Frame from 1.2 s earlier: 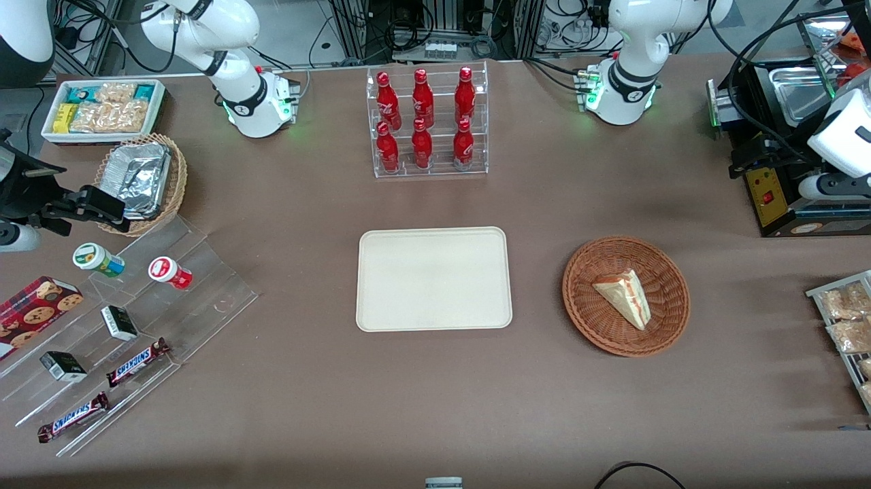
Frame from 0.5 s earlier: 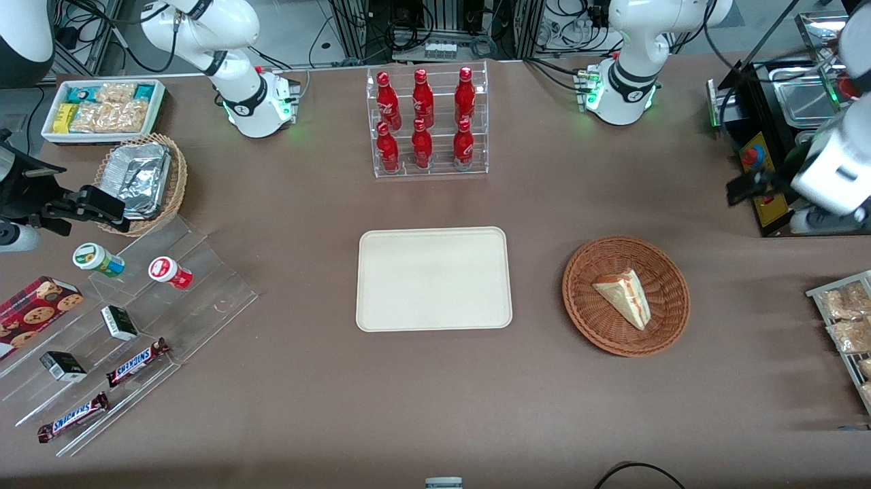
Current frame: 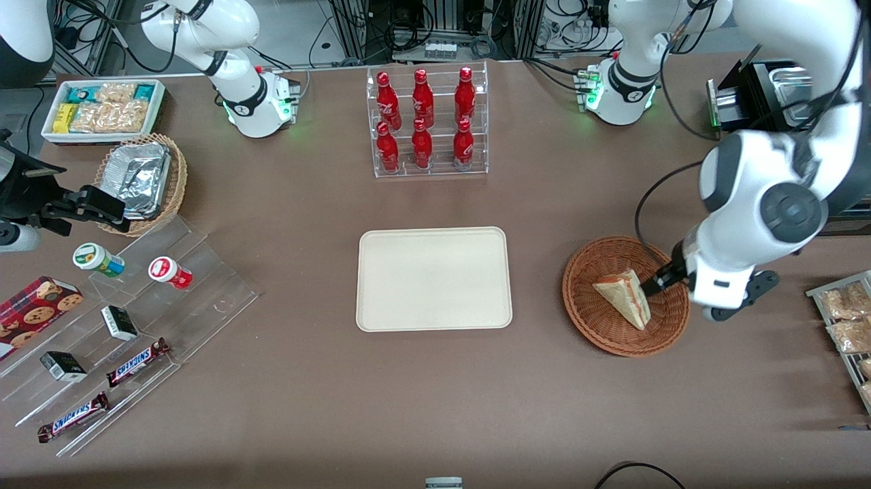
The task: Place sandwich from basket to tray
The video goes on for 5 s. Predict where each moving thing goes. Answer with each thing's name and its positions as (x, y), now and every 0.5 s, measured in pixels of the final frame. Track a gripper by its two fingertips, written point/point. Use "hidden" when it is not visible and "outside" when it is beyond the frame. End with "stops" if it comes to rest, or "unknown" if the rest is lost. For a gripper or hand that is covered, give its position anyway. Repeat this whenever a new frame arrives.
triangular sandwich: (625, 297) (625, 297) (625, 297) (625, 298) (622, 293) (594, 275) (523, 261) (479, 258) (466, 267) (454, 276) (445, 278)
gripper: (649, 286)/(684, 262) (628, 302)/(652, 273) (622, 295)/(645, 269) (621, 297)/(637, 277) (626, 291)/(631, 285) (614, 257)/(620, 253) (532, 224)/(538, 222) (466, 237)/(471, 237) (441, 251)/(447, 251) (441, 261)/(452, 260) (431, 256)/(468, 247)

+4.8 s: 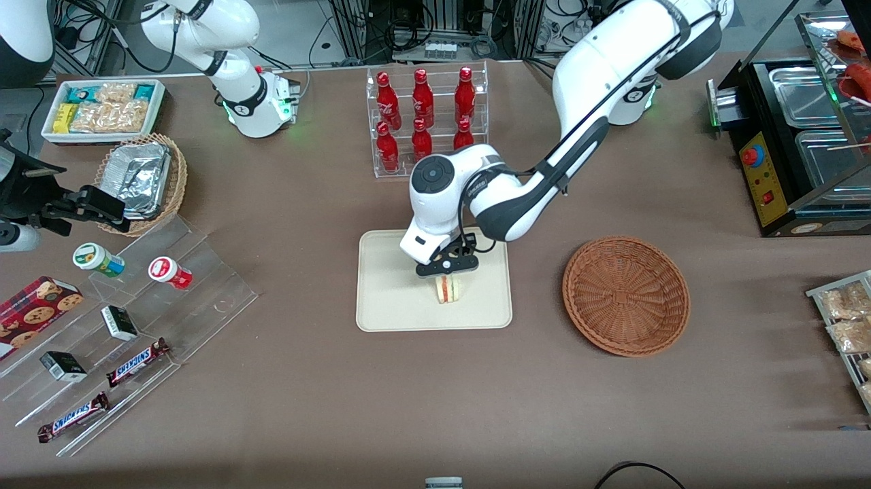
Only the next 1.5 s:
gripper: (432, 265)/(458, 260) (462, 238)/(504, 221) (564, 219)/(613, 203) (675, 216)/(730, 206)

